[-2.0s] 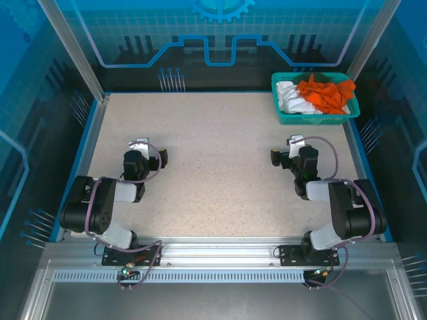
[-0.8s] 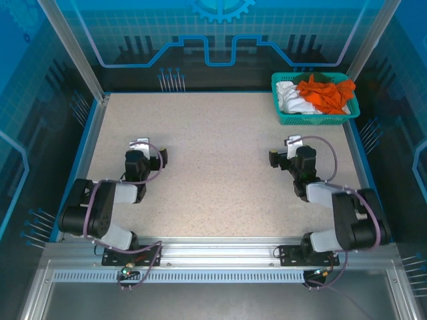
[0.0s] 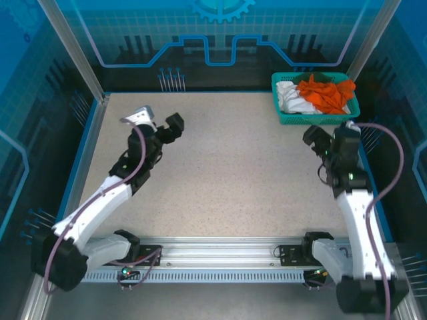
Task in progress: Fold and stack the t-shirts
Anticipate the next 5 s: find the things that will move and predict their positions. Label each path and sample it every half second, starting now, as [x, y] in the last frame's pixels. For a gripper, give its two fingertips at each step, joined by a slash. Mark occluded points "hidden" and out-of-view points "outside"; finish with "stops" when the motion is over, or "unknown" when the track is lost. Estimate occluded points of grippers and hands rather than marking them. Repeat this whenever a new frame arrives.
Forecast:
orange t-shirt: [326, 95] [326, 95] [326, 95] [326, 92] [318, 83] [288, 77] [270, 101] [240, 123] [210, 145] [204, 149] [204, 149]
robot's left gripper: [155, 124]/[176, 115] [202, 130]/[222, 128] [209, 127]/[229, 129] [211, 130]/[230, 131] [215, 130]/[234, 132] [221, 131]/[240, 134] [203, 127]/[222, 128] [173, 156]/[195, 151] [193, 182]/[209, 174] [209, 161]/[224, 151] [203, 154]/[216, 145]
robot's right gripper: [313, 132]/[331, 146] [308, 95]/[320, 107] [317, 101]/[321, 105] [315, 96]/[316, 96] [304, 62]/[305, 62] [315, 2]/[316, 2] [259, 17]/[260, 17] [234, 86]/[247, 88] [256, 160]/[271, 164] [259, 172]/[269, 174] [258, 170]/[268, 172]

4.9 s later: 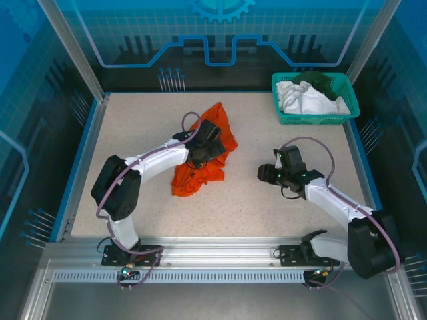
orange t-shirt: [204, 149] [204, 149] [204, 149] [204, 148] [204, 120] [203, 87] [202, 89] [199, 123] [199, 143] [200, 147] [201, 147]
robot's left gripper: [203, 160]/[219, 151] [201, 154]/[216, 145] [207, 151]/[215, 147] [211, 144]/[212, 144] [179, 74]/[180, 74] [142, 69]/[143, 69] [155, 64]/[155, 64] [142, 86]/[149, 87] [121, 127]/[137, 121] [164, 161]/[177, 155] [164, 195]/[177, 186]
robot's right gripper: [260, 172]/[270, 174] [243, 148]/[254, 152] [232, 142]/[240, 143] [234, 143]/[235, 143] [238, 95]/[238, 95] [271, 85]/[272, 85] [261, 83]/[262, 83] [265, 96]/[266, 96] [291, 153]/[302, 162] [243, 184]/[253, 186] [236, 186]/[242, 187]

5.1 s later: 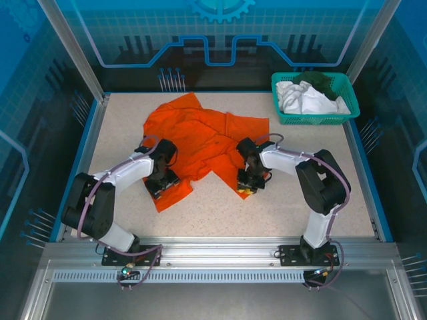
orange t-shirt: [201, 147] [204, 152] [209, 158] [209, 158] [209, 158] [207, 158] [202, 157] stops
robot's left gripper: [160, 196]/[173, 186] [153, 208]/[165, 197] [140, 213]/[152, 200] [156, 147]/[168, 140] [195, 108]/[202, 105] [191, 112]/[197, 108] [164, 115]/[172, 108] [156, 110]/[173, 98] [164, 162]/[181, 152] [150, 207]/[167, 196] [149, 225]/[163, 211]
robot's right gripper: [242, 191]/[246, 192] [257, 204]/[264, 207] [264, 200]/[276, 209] [258, 149]/[271, 157] [255, 133]/[259, 136] [253, 131]/[258, 134] [243, 124]/[252, 128] [243, 105]/[255, 112] [256, 128]/[272, 136] [274, 194]/[286, 200] [275, 198]/[283, 204]

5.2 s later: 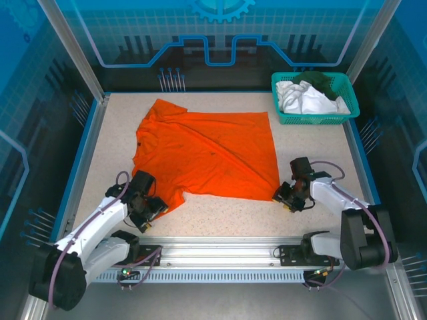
orange t-shirt: [201, 156] [201, 156] [201, 156] [201, 156] [201, 156] [201, 156] [201, 157] [202, 162] [202, 166] [203, 164] [203, 160]
robot's left gripper: [150, 225]/[164, 212] [148, 224]/[161, 213] [147, 219]/[159, 210] [145, 221]/[156, 213] [145, 222]/[155, 215] [147, 221]/[155, 216] [150, 216]/[150, 216] [147, 221]/[147, 220] [143, 225]/[143, 225] [151, 208]/[151, 208] [160, 167]/[160, 167]
robot's right gripper: [275, 200]/[283, 206] [276, 201]/[282, 205] [276, 201]/[281, 204] [277, 201]/[280, 203] [276, 199]/[279, 201] [276, 198]/[278, 199] [280, 198]/[281, 199] [282, 207]/[283, 207] [284, 211]/[285, 211] [281, 201]/[281, 201] [280, 175]/[280, 176]

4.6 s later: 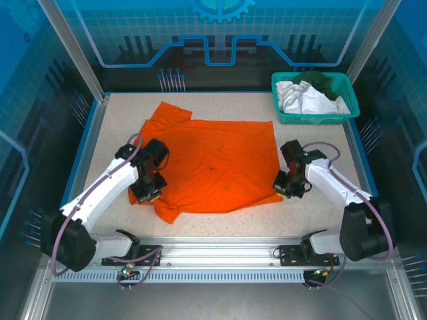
orange t-shirt: [203, 163] [203, 160] [203, 156] [203, 153] [204, 154] [207, 155] stops
robot's left gripper: [154, 198]/[154, 198] [161, 164]/[161, 164] [153, 149]/[162, 144] [158, 166]/[165, 162] [151, 183]/[158, 178] [129, 191]/[138, 184] [140, 177]/[152, 168] [174, 193]/[181, 182] [178, 185]/[184, 176] [177, 186]/[181, 178] [178, 186]/[182, 180]
robot's right gripper: [280, 194]/[281, 194] [281, 175]/[281, 175] [281, 167]/[284, 170] [271, 172]/[274, 174] [264, 186]/[268, 189] [269, 186]/[279, 195] [260, 176]/[276, 185] [233, 181]/[247, 185] [219, 188]/[233, 189] stops

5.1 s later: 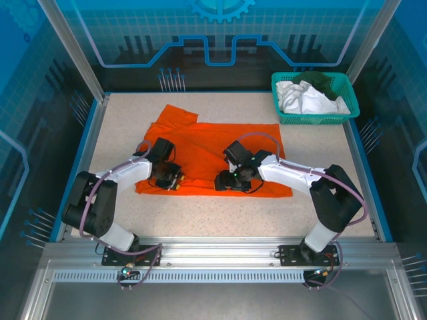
orange t-shirt: [209, 156] [209, 156] [209, 156] [209, 155] [209, 155] [209, 155] [206, 157] [203, 159] [203, 159] [203, 159] [200, 167]
robot's left gripper: [179, 185]/[182, 181] [180, 179]/[180, 179] [186, 170]/[186, 170] [195, 164]/[195, 164] [192, 158]/[205, 159] [168, 164]/[175, 161] [154, 197]/[162, 192] [137, 209]/[146, 201] [138, 185]/[147, 177] [156, 193]/[165, 187] [149, 207]/[158, 200]
robot's right gripper: [219, 188]/[232, 189] [219, 189]/[232, 190] [219, 189]/[233, 190] [220, 190]/[233, 190] [222, 190]/[235, 190] [246, 189]/[258, 193] [261, 194]/[272, 201] [260, 193]/[272, 202] [262, 189]/[272, 195] [241, 193]/[246, 194] [243, 202]/[249, 204]

